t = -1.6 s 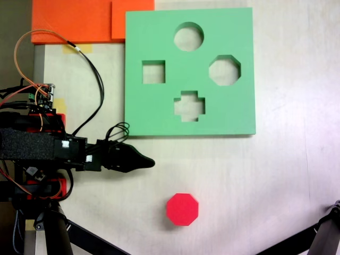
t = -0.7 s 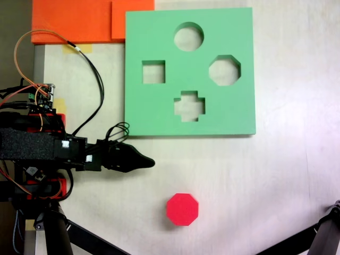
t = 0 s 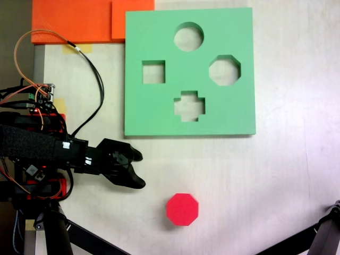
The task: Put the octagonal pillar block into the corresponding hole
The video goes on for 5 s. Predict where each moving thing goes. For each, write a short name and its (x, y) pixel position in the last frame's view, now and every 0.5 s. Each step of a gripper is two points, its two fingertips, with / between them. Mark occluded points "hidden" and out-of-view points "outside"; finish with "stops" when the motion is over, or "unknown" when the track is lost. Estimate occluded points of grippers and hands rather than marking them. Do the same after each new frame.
red octagonal pillar block: (182, 209) (182, 209) (182, 209) (182, 209) (182, 209) (182, 209) (182, 209) (182, 209) (177, 206) (177, 181) (181, 142)
gripper: (150, 173)/(131, 159) (110, 182)/(93, 158) (138, 210)/(111, 167) (179, 223)/(146, 177) (191, 221)/(159, 178) (192, 219)/(160, 179) (192, 217)/(161, 178) (182, 212)/(159, 182) (170, 212)/(151, 180) (172, 197)/(149, 168) (170, 138)/(138, 117)

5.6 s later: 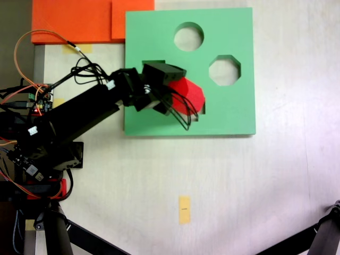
red octagonal pillar block: (185, 96) (205, 82) (220, 69) (222, 68) (223, 67) (223, 67) (220, 66) (217, 65) (213, 65) (205, 68) (207, 71)
gripper: (195, 108)/(163, 91) (220, 93)/(189, 76) (232, 80)/(201, 65) (233, 79)/(203, 62) (233, 79)/(204, 63) (240, 79)/(211, 62) (241, 75)/(212, 57) (230, 72)/(200, 54) (220, 74)/(190, 57) (214, 80)/(184, 62) (220, 88)/(191, 70)

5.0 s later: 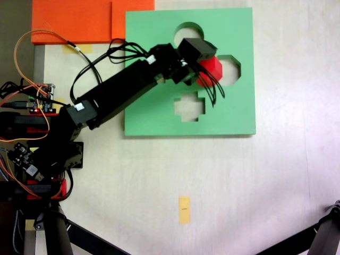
red octagonal pillar block: (207, 71) (214, 67) (220, 63) (221, 65) (222, 67) (222, 69) (223, 69) stops
gripper: (220, 88)/(191, 70) (228, 84)/(198, 68) (233, 83)/(202, 66) (234, 85)/(204, 68) (236, 88)/(207, 70) (236, 89)/(207, 70) (239, 89)/(210, 70) (242, 87)/(212, 68) (242, 87)/(212, 68) (244, 87)/(216, 69) (256, 92)/(213, 67)

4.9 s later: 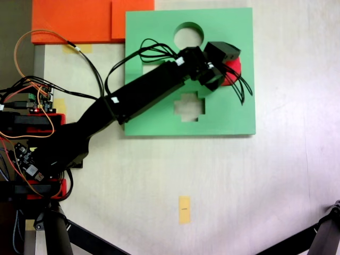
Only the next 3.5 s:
gripper: (251, 89)/(216, 68) (252, 93)/(204, 65) (210, 86)/(152, 61) (152, 126)/(122, 121) (153, 162)/(119, 152) (152, 154)/(123, 151) (151, 153)/(127, 151) (151, 153)/(127, 151)

